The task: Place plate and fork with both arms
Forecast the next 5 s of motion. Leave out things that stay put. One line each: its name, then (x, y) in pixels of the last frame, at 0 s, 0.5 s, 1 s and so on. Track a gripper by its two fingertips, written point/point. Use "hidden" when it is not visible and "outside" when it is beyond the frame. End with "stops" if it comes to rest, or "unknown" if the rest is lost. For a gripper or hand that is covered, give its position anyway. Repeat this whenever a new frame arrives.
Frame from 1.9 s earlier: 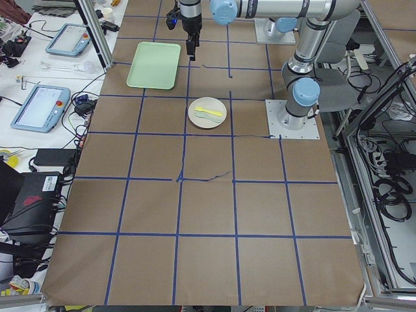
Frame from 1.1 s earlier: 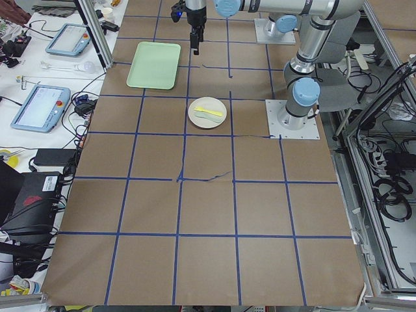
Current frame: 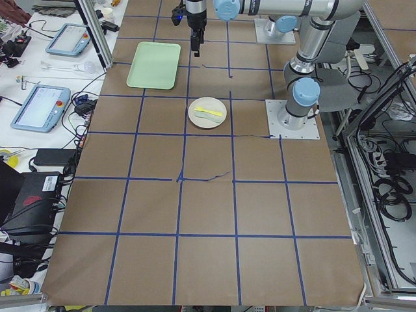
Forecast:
robot's left gripper: (197, 58)/(201, 46) (197, 59)/(200, 46) (199, 58)/(200, 45) (198, 69)/(200, 56) (191, 90)/(197, 75) (191, 114)/(199, 98) (192, 123)/(200, 109) (195, 128)/(202, 115) (197, 130)/(202, 118) (200, 129)/(200, 127) (195, 123)/(196, 123)

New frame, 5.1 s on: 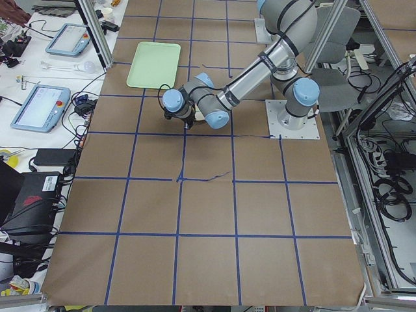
white round plate: (204, 107) (186, 90) (168, 72) (158, 62) hidden hidden (159, 62) stops
robot's left gripper: (194, 121)/(195, 120) (180, 111)/(180, 110) (161, 88)/(161, 87) (150, 77)/(150, 76) (151, 78)/(152, 77) (156, 76)/(156, 76) (157, 78)/(158, 67) (155, 78)/(158, 64) (167, 63)/(169, 48) (183, 57)/(183, 44) (191, 63)/(191, 51)
robot's right gripper: outside outside outside outside outside outside outside (173, 10)/(175, 1) (161, 37)/(162, 28) (162, 56)/(162, 47) (164, 63)/(163, 55)

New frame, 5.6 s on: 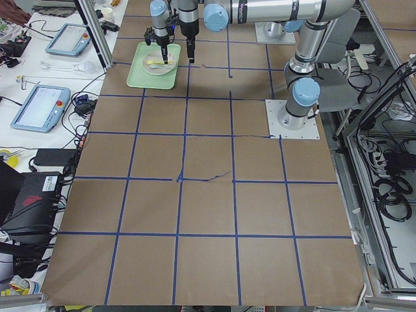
yellow plastic fork: (159, 62) (159, 62) (159, 62) (159, 59) (159, 53) (159, 48) stops
robot's right gripper: (166, 65)/(166, 60) (167, 65)/(167, 61) (167, 65)/(167, 62) (166, 62)/(166, 59) (165, 51)/(165, 49) (166, 50)/(167, 48) (168, 52)/(169, 50) (168, 48)/(169, 42) (176, 27)/(177, 21) (189, 5)/outside outside

